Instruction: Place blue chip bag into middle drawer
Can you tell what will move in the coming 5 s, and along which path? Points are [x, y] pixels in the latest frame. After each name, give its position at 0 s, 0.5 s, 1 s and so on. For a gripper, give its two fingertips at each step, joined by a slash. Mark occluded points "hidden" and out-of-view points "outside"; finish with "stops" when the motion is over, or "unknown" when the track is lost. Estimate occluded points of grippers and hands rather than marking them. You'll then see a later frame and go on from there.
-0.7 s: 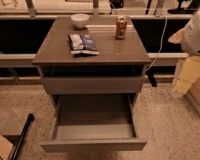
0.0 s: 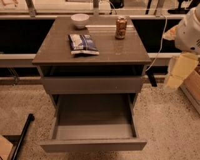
robot gripper: [167, 90]/[163, 37] [151, 79]/[148, 31] [134, 68]/[133, 26] [130, 67]/[131, 27] [114, 65]/[122, 31] [102, 61]/[115, 33] [90, 57]/[107, 35] [81, 53]/[98, 33] [74, 50]/[91, 32] [75, 50]/[89, 39] [79, 49]/[88, 42]

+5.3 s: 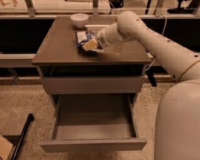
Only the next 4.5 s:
blue chip bag: [88, 42] [92, 38] [96, 43] [97, 68] [93, 97] [87, 104] [85, 109] [86, 112] [90, 116] [95, 119]
robot gripper: [82, 48]/[88, 43] [87, 45]/[93, 38] [94, 51]/[99, 42] [99, 76]/[104, 63] [98, 106]/[102, 91] [90, 113]/[95, 99] [88, 118]/[92, 105] [88, 120]/[92, 108] [91, 123]/[95, 112] [95, 125]/[99, 115]

